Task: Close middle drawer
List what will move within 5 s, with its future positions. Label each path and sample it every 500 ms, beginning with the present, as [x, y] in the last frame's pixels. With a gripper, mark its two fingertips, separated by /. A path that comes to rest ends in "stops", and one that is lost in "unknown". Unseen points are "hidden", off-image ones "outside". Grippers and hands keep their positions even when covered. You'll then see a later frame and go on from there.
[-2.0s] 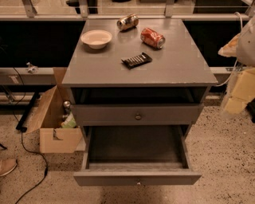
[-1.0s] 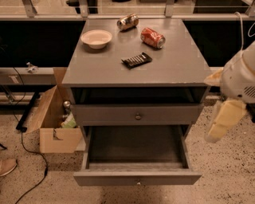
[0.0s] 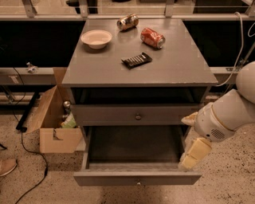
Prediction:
robot gripper: [181, 120]/[182, 169] [178, 133]/[179, 180] [175, 147]/[176, 192] [174, 157]/[175, 194] [173, 173]/[172, 190] [170, 188]/[170, 191] [167, 194]/[167, 196] [166, 189]/[166, 193] [164, 185]/[165, 189] [164, 183]/[164, 186] [164, 182]/[164, 185]

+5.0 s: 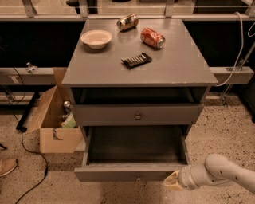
gray wooden drawer with metal knob: [136, 149] [136, 147] [136, 145] [136, 140] [136, 140] [136, 139] [136, 136] [136, 133] [136, 130] [135, 127] [135, 124]
robot gripper: [164, 182]/[164, 185] [161, 178]/[161, 181] [158, 176]/[158, 178] [154, 170]/[154, 173] [154, 169]/[155, 172] [154, 166]/[155, 168] [155, 162]/[156, 165] [157, 158]/[157, 161] [158, 154]/[158, 156] [159, 150]/[160, 153] [159, 146]/[160, 149]

